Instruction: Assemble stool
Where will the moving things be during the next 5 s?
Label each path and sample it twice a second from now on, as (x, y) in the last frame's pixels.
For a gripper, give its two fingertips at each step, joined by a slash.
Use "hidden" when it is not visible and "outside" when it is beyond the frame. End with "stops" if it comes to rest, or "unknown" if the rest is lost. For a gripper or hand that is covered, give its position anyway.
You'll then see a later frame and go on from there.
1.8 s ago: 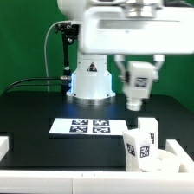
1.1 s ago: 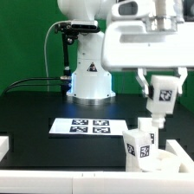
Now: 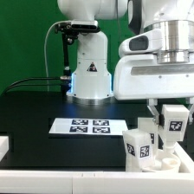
white stool leg with tags: (173, 126) (172, 134) (176, 138) (175, 142) (178, 144) (179, 144) (177, 144) (176, 143) (174, 143) (172, 144) (170, 144)
white stool leg with tags: (139, 151) (139, 151) (140, 150) (139, 151) (143, 151) (144, 152) (142, 152) (141, 152) (141, 152) (141, 151) (140, 149)
white stool leg with tags: (148, 138) (148, 138) (149, 138) (146, 138) (146, 138) (146, 138) (144, 138) (144, 138) (146, 138) (150, 138) (155, 138)
gripper: (164, 124)/(183, 124) (162, 130)/(181, 129) (167, 135)/(185, 135) (166, 140)/(184, 139) (169, 143)/(187, 142) (164, 143)/(192, 142) (160, 138)/outside (159, 140)/outside (166, 140)/(186, 142) (164, 141)/(179, 144) (164, 140)/(172, 145)

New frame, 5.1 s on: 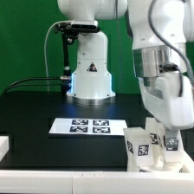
white stool leg with tags: (140, 149) (137, 149) (137, 148) (137, 148) (137, 148) (137, 148) (137, 148) (137, 148) (137, 148) (134, 148) (132, 147)
round white stool seat: (155, 165) (155, 165) (155, 165) (155, 165) (155, 165) (155, 165) (155, 165) (155, 165) (155, 165) (152, 165) (151, 164)
gripper: (165, 140)/(170, 145) (171, 140)/(170, 145) (169, 126)/(179, 131) (164, 124)/(188, 127) (152, 116)/(188, 117) (153, 120)/(191, 118) (152, 125)/(185, 120) (165, 131)/(182, 124) (163, 142)/(179, 134) (165, 140)/(176, 137) (162, 139)/(180, 140)

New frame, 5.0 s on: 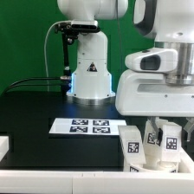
white stool leg with tags: (169, 145) (167, 145) (173, 146) (176, 147) (178, 148) (173, 146) stops
white stool leg with tags: (132, 147) (131, 147) (136, 148) (138, 149) (140, 148) (136, 148) stops
white stool leg with tags: (154, 139) (154, 139) (156, 139) (155, 138) (156, 137) (150, 137) stops
round white stool seat: (151, 164) (151, 164) (154, 165) (155, 165) (155, 164) (152, 164) stops
gripper: (162, 139)/(180, 140) (159, 140)/(178, 142) (164, 140)/(178, 144) (169, 140)/(177, 146) (182, 141)/(179, 147) (181, 124)/(188, 134) (174, 115)/outside (166, 116)/outside (163, 122)/outside (170, 130)/outside (160, 138)/(187, 133)

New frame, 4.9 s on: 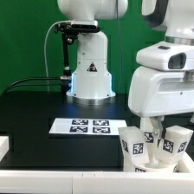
white stool leg with tags: (173, 147) (174, 148) (174, 149) (174, 149) (172, 149) (168, 149) stops
white stool leg with tags: (135, 148) (137, 149) (140, 150) (141, 150) (140, 149) (138, 149) stops
white stool leg with tags: (149, 137) (150, 137) (150, 138) (151, 138) (154, 138) (154, 138) (152, 138) stops
round white stool seat: (151, 163) (152, 164) (154, 165) stops
gripper: (163, 136)/(190, 131) (159, 139)/(185, 135) (163, 136)/(182, 137) (169, 136)/(187, 141) (175, 136)/(186, 142) (178, 137)/(182, 144) (167, 121)/(192, 131) (162, 125)/(192, 132) (157, 123)/outside (158, 128)/(190, 124) (162, 133)/(186, 125)

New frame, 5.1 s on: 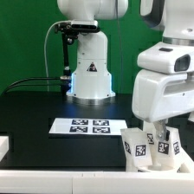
white stool leg with tags: (167, 149) (168, 148) (169, 148) (175, 148) (175, 146) (178, 148) (179, 150) (176, 150) stops
white stool leg with tags: (137, 149) (137, 149) (135, 149) (140, 149) (141, 150) (142, 150) (141, 150) (138, 150) stops
gripper: (164, 135)/(187, 128) (163, 146)/(186, 138) (166, 143)/(182, 141) (167, 141)/(186, 143) (167, 137)/(185, 141) (172, 136)/(180, 144) (174, 138)/(178, 146) (171, 124)/outside (166, 125)/outside (166, 128)/outside (175, 130)/outside

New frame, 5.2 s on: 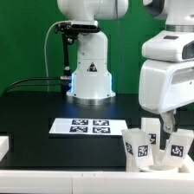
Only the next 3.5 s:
white stool leg with tags: (176, 150) (176, 150) (176, 150) (175, 152) (174, 154) (163, 155) (150, 153) (145, 153)
white stool leg with tags: (138, 150) (138, 150) (138, 150) (137, 148) (136, 145) (137, 141) (142, 137) (146, 136)
white stool leg with tags: (151, 138) (151, 138) (151, 138) (156, 139) (162, 140) (171, 143) (178, 146) (177, 149)
gripper: (174, 129)/outside (181, 135)/(190, 125) (174, 147)/(178, 135) (173, 145)/(177, 139) (166, 147)/(180, 144) (159, 147)/(177, 146) (144, 143)/(162, 148) (141, 141)/(155, 148)

